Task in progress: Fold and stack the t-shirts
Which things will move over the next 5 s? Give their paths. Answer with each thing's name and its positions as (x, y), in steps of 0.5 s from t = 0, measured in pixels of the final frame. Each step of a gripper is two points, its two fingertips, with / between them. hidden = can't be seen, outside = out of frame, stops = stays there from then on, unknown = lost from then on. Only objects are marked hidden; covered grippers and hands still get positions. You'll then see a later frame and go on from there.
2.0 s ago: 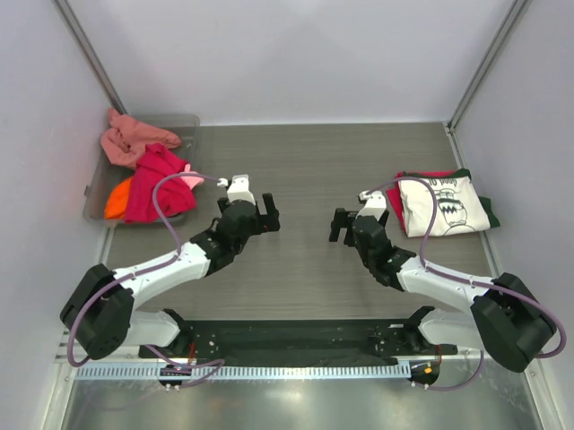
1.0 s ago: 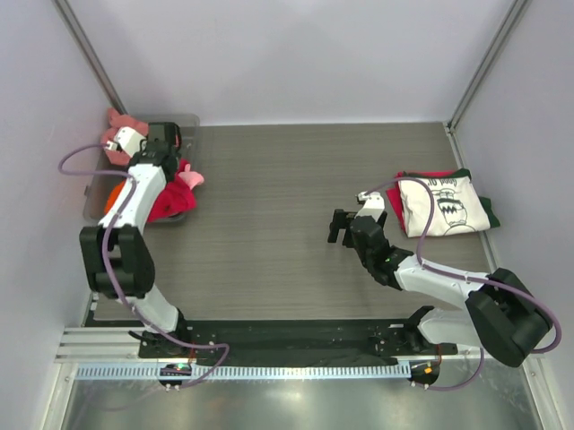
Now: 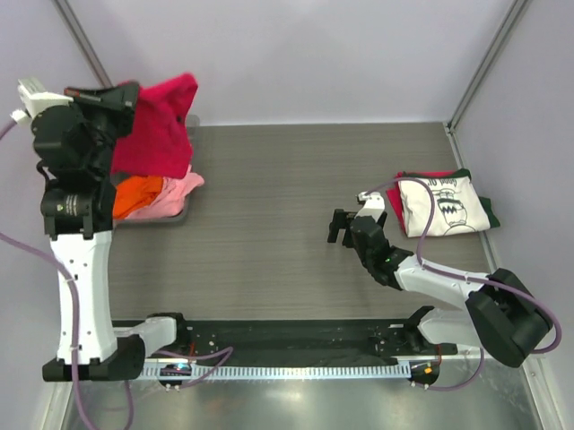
crimson t-shirt: (154, 132) (335, 148) (304, 202) (304, 202) (304, 202) (304, 202) (304, 204) (304, 205) (304, 204) (302, 193) (260, 146)
robot's left gripper: (139, 82)/(139, 82) (309, 101)/(309, 101) (237, 235)/(260, 218) (268, 236)/(293, 233) (262, 253)/(282, 252) (267, 258)/(287, 257) (278, 243)/(296, 244) (287, 235)/(307, 238) (294, 237)/(297, 238) (251, 200)/(251, 200) (167, 124)/(167, 124)
robot's right gripper: (332, 224)/(360, 225) (345, 219)/(374, 224) (350, 223)/(371, 225) (328, 225)/(340, 224) (319, 225)/(331, 226) (321, 225)/(323, 225) (322, 226)/(323, 226) (324, 229)/(326, 230) (327, 232)/(328, 232) (339, 218)/(340, 218) (343, 96)/(344, 97)

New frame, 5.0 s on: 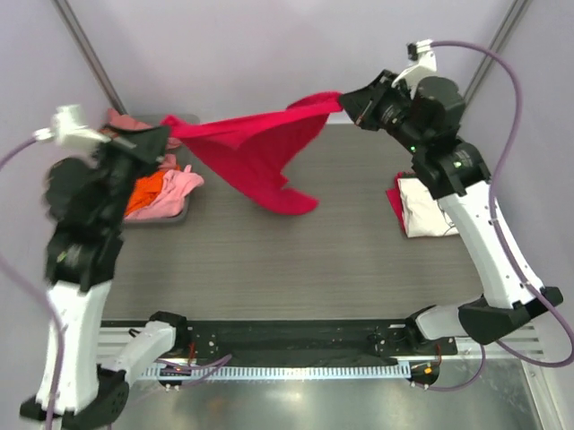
crimson t-shirt: (259, 146) (226, 185) (283, 207) (326, 192) (427, 203) (337, 232) (305, 247) (304, 247) (301, 248) (299, 245) (304, 214)
robot's left gripper: (166, 124)/(166, 124) (141, 90)/(141, 90) (222, 131)/(222, 131) (254, 150)/(254, 150) (364, 193)/(364, 193) (240, 205)/(240, 205) (218, 240)/(218, 240) (208, 235)/(208, 235) (193, 238)/(209, 218) (194, 237)/(212, 219) (201, 241)/(219, 224)
robot's right gripper: (343, 96)/(344, 96) (364, 95)/(365, 96) (378, 118)/(379, 118) (437, 118)/(439, 119) (507, 75)/(510, 76) (304, 123)/(305, 124) (250, 172)/(266, 172) (326, 188)/(350, 193) (374, 243)/(400, 253) (364, 236)/(385, 245) (348, 145)/(368, 156)

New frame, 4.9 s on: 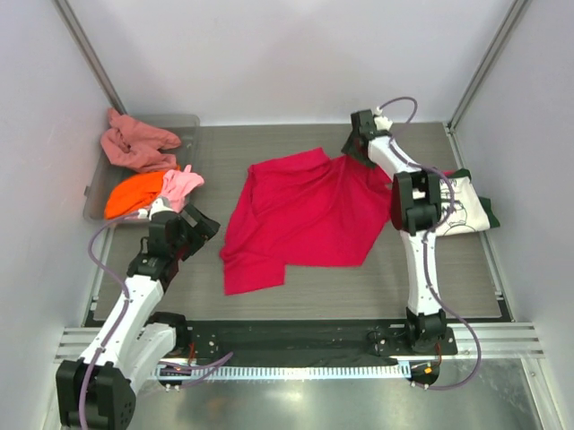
crimson t-shirt: (303, 214) (308, 212) (308, 211) (308, 211) (311, 206) (317, 192) (317, 191) (312, 193) (310, 191) stops
robot's left gripper: (199, 241)/(218, 223) (218, 251)/(236, 240) (230, 289)/(247, 280) (241, 290)/(245, 288) (243, 239)/(243, 239) (240, 188)/(240, 188) (231, 178)/(231, 178) (229, 195)/(229, 195) (219, 198)/(219, 198) stops
robot's right gripper: (349, 153)/(367, 163) (354, 179)/(379, 187) (364, 214)/(388, 224) (364, 212)/(387, 222) (365, 227)/(390, 238) (354, 244)/(376, 254) (365, 236)/(365, 236) (345, 184)/(365, 191) (355, 221)/(368, 225) (335, 233)/(350, 233) (344, 227)/(348, 227)

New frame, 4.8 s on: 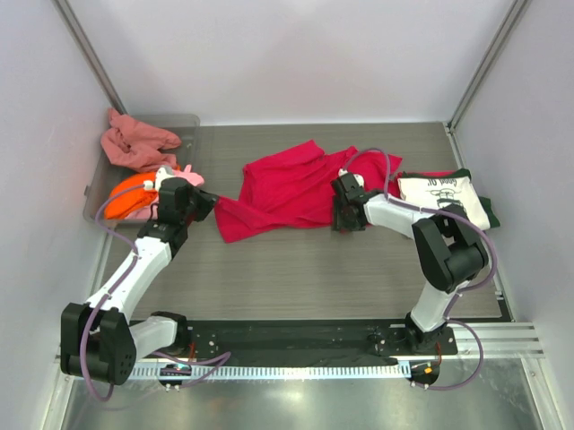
crimson t-shirt: (309, 191) (307, 189) (289, 163) (291, 199) (294, 235) (290, 95) (307, 136) (293, 173) (288, 195) stops
robot's left gripper: (216, 196)/(216, 196) (218, 191)/(218, 191) (192, 111)/(192, 111) (76, 105)/(76, 105) (187, 75)/(187, 75) outside (210, 126)/(210, 126) (194, 165)/(194, 165) (192, 225)/(192, 225) (205, 210)/(205, 210) (217, 177)/(217, 177)
robot's right gripper: (338, 228)/(351, 228) (365, 224)/(365, 224) (409, 165)/(409, 165) (496, 147)/(496, 147) (432, 128)/(432, 128) (427, 70)/(427, 70) (394, 154)/(394, 154) (395, 199)/(395, 199) (398, 231)/(398, 231) (393, 234)/(393, 234) (393, 228)/(393, 228)

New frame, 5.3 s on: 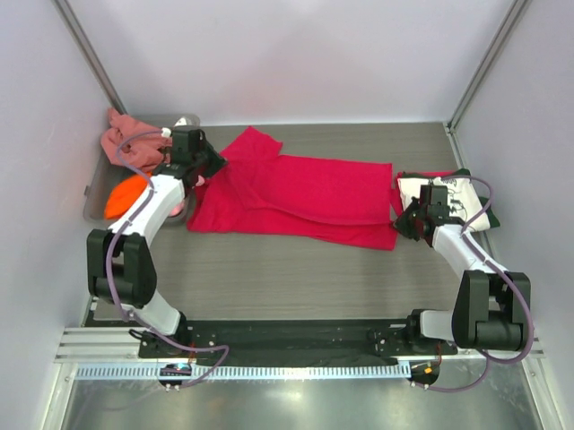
crimson t-shirt: (287, 192) (289, 190) (289, 189) (289, 189) (289, 189) (289, 189) (289, 189) (297, 194) (307, 199) (306, 199) (301, 202)
robot's left gripper: (228, 161)/(228, 161) (241, 143)/(241, 143) (242, 145)/(242, 145) (230, 145)/(230, 145) (222, 148)/(235, 137) (211, 165)/(230, 144) (198, 202)/(213, 179) (202, 234)/(215, 214) (209, 234)/(216, 219) (218, 224)/(220, 219) (204, 221)/(204, 221)
robot's right gripper: (394, 226)/(394, 226) (393, 225)/(393, 225) (394, 209)/(394, 209) (388, 212)/(388, 212) (381, 201)/(393, 211) (384, 231)/(395, 242) (385, 234)/(390, 240) (411, 235)/(411, 235) (414, 243)/(414, 243) (412, 243)/(412, 243) (409, 243)/(409, 243)

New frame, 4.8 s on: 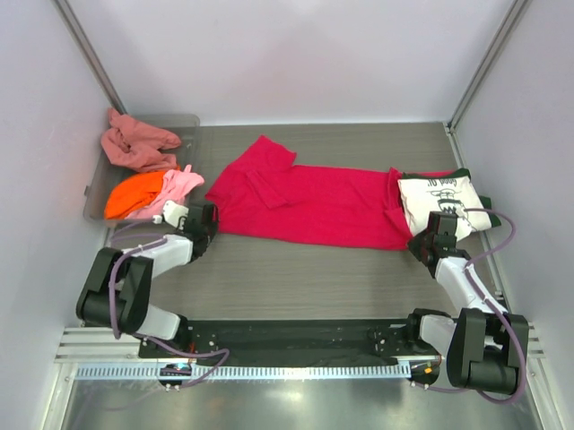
crimson t-shirt: (305, 200) (294, 206) (288, 214) (283, 210) (276, 191) (280, 196) (278, 150) (287, 175) (283, 214) (287, 228) (287, 228)
robot's left gripper: (211, 225)/(211, 225) (196, 235)/(196, 235) (191, 257)/(191, 257) (189, 224)/(189, 224) (152, 176)/(152, 176) (150, 156)/(150, 156) (162, 86)/(162, 86) (191, 194)/(191, 194) (188, 247)/(188, 247) (179, 282)/(188, 260) (176, 247)/(196, 224)
robot's right gripper: (411, 245)/(411, 245) (403, 239)/(403, 240) (394, 253)/(394, 253) (407, 216)/(407, 216) (441, 148)/(441, 148) (430, 152)/(430, 152) (421, 96)/(421, 96) (391, 195)/(391, 196) (394, 240)/(394, 240) (404, 245)/(414, 258) (400, 220)/(415, 232)

